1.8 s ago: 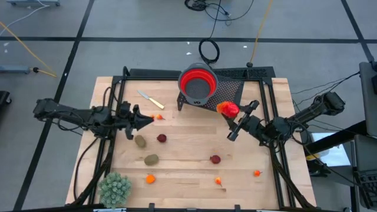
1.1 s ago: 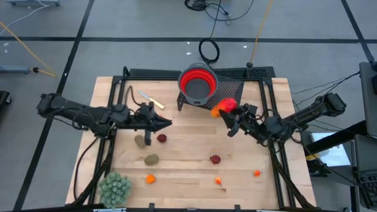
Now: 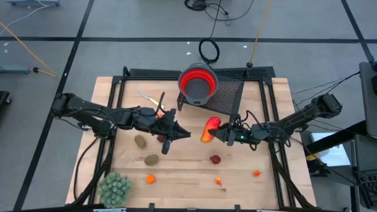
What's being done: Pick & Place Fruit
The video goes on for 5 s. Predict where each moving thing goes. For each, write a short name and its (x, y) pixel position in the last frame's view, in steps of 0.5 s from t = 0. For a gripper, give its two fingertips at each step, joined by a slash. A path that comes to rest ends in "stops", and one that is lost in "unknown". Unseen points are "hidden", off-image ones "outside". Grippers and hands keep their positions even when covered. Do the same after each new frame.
red-orange mango: (210, 129) (209, 126) (209, 125) (209, 125) (209, 123) (209, 123) (209, 125) (204, 117) (197, 99) (195, 89) (193, 82)
robot's left gripper: (191, 135)/(191, 136) (195, 132)/(194, 138) (201, 130)/(200, 140) (206, 130)/(205, 140) (208, 128)/(207, 137) (208, 129)/(207, 134) (206, 132)/(206, 137) (203, 124)/(203, 129) (195, 105)/(197, 110) (194, 93)/(196, 98) (191, 80)/(194, 86)
robot's right gripper: (208, 130)/(208, 128) (206, 128)/(207, 125) (206, 126)/(207, 122) (206, 125)/(207, 121) (206, 123)/(207, 118) (206, 123)/(207, 119) (205, 126)/(206, 120) (208, 132)/(209, 125) (213, 134)/(213, 128) (216, 132)/(216, 129) (218, 130)/(218, 130)

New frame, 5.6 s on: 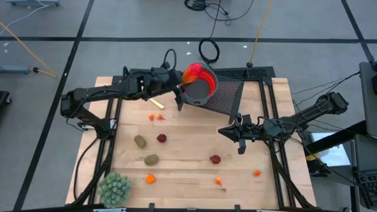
red-orange mango: (191, 74) (195, 76) (194, 78) (195, 80) (196, 81) (196, 83) stops
robot's left gripper: (187, 74)/(190, 82) (191, 77)/(194, 85) (188, 80)/(192, 86) (191, 84)/(194, 90) (191, 85)/(195, 91) (191, 84)/(195, 91) (190, 83)/(195, 90) (190, 83)/(195, 90) (191, 73)/(197, 85) (178, 82)/(182, 93) (175, 110)/(176, 117)

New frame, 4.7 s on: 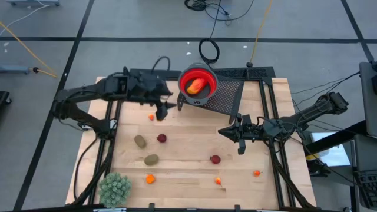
robot's left gripper: (174, 95)/(177, 105) (175, 118)/(176, 122) (174, 129)/(174, 130) (162, 129)/(162, 129) (157, 128)/(157, 128) stops
robot's right gripper: (218, 130)/(218, 130) (218, 130)/(218, 130) (218, 134)/(218, 134) (214, 141)/(214, 141) (206, 154)/(206, 154) (210, 161)/(210, 160) (216, 160)/(216, 158) (216, 165)/(214, 156) stops

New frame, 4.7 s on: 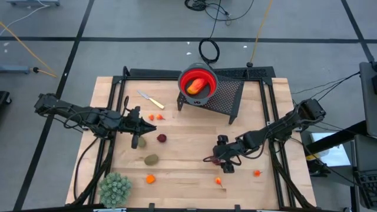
dark red pomegranate: (216, 160) (215, 160) (214, 157) (212, 153) (209, 137) (211, 122) (213, 106) (213, 104) (213, 102) (211, 104) (214, 83)
robot's right gripper: (216, 165)/(214, 152) (214, 168)/(212, 156) (214, 166)/(213, 157) (211, 161)/(210, 153) (206, 139)/(205, 131) (208, 130)/(206, 123) (211, 101)/(211, 100) (212, 97)/(211, 98) (208, 104)/(211, 97) (207, 104)/(211, 96) (208, 84)/(214, 77)

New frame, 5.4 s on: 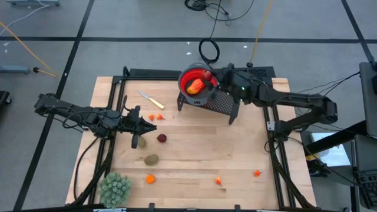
dark red pomegranate: (207, 75) (204, 82) (205, 84) (205, 85) (204, 89) (203, 92) stops
robot's right gripper: (201, 78)/(207, 71) (199, 84)/(203, 80) (201, 88)/(206, 84) (201, 90)/(205, 85) (200, 90)/(205, 84) (200, 89)/(204, 84) (203, 92)/(203, 92) (208, 93)/(208, 93) (212, 103)/(212, 103) (228, 115)/(228, 115) (236, 119)/(236, 119)

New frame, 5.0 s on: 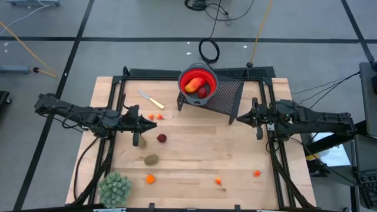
robot's left gripper: (157, 125)/(157, 125) (157, 126)/(158, 127) (148, 136)/(148, 136) (131, 136)/(131, 136) (132, 135)/(137, 135) (130, 139)/(141, 137) (129, 140)/(140, 137) (130, 140)/(140, 136) (132, 141)/(141, 137) (135, 144)/(145, 140) (138, 140)/(144, 137)

